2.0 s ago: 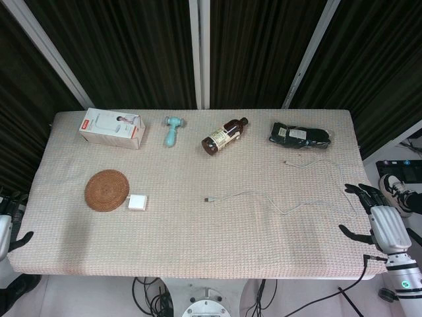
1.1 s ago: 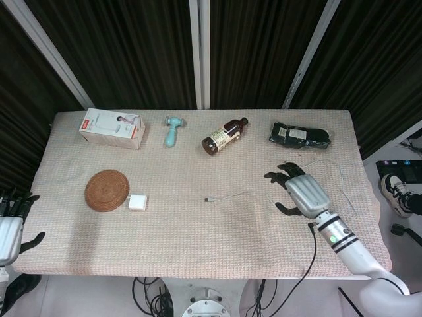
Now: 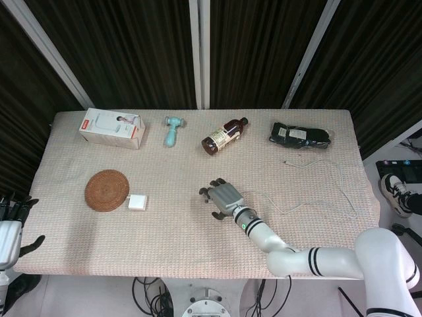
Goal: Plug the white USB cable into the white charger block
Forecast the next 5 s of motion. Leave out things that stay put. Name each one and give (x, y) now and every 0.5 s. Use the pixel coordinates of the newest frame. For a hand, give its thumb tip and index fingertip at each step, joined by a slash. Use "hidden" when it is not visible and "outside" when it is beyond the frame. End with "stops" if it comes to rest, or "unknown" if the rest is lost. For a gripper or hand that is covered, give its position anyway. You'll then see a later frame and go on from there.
white USB cable: (298, 195) (299, 196) (299, 196) (299, 196) (299, 196) (299, 196) (299, 196) (299, 195) (304, 191) (309, 189) (309, 189)
left robot hand: (44, 236)/(38, 200) (45, 236)/(40, 200) (46, 236)/(40, 200) (45, 237)/(39, 201) (45, 238)/(39, 201) (45, 238)/(39, 201) (45, 237)/(39, 200) (55, 228)/(53, 192) (100, 217)/(105, 184) (133, 213)/(140, 187) (132, 210)/(138, 190)
right robot hand: (213, 213)/(200, 193) (223, 228)/(208, 209) (227, 215)/(217, 206) (222, 215)/(211, 208) (220, 215)/(209, 209) (220, 215)/(210, 209) (221, 215)/(211, 208) (223, 209)/(216, 202) (237, 190)/(231, 183) (249, 179)/(244, 172) (250, 180)/(246, 173)

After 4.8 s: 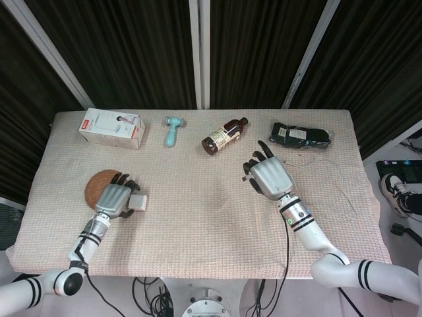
white charger block: (137, 202) (137, 202) (140, 202) (144, 197) (153, 185) (164, 175) (167, 170) (169, 169) (172, 170) stops
white USB cable: (309, 189) (309, 189) (310, 189) (309, 190) (301, 191) (291, 191) (285, 190) (282, 190) stops
left robot hand: (133, 211)/(138, 190) (132, 210)/(137, 192) (135, 210)/(139, 192) (139, 206)/(142, 188) (149, 195)/(151, 176) (161, 185)/(162, 166) (163, 180)/(165, 161) (165, 179)/(166, 160) (168, 180)/(169, 161) stops
right robot hand: (251, 180)/(246, 172) (250, 180)/(246, 174) (252, 181)/(248, 174) (248, 182)/(245, 176) (229, 184)/(225, 177) (208, 179)/(204, 173) (198, 175)/(195, 169) (193, 173)/(190, 167) (190, 172)/(188, 166) stops

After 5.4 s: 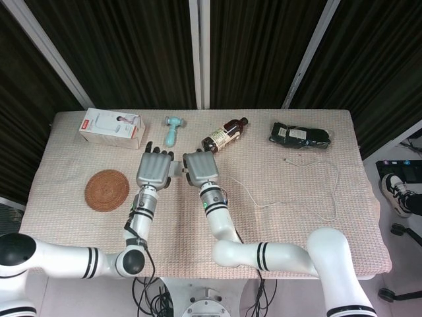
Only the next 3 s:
white charger block: (173, 169) (174, 170) (175, 170) (175, 170) (175, 170) (168, 173) (162, 174)
left robot hand: (169, 178)/(172, 159) (170, 179)/(173, 158) (170, 179)/(174, 158) (171, 179)/(175, 158) (172, 179)/(174, 159) (165, 182)/(166, 163) (153, 190)/(155, 166)
right robot hand: (187, 174)/(185, 167) (188, 174)/(186, 167) (187, 174)/(185, 167) (187, 174)/(185, 167) (188, 181)/(186, 166) (204, 182)/(198, 146) (239, 180)/(235, 137)

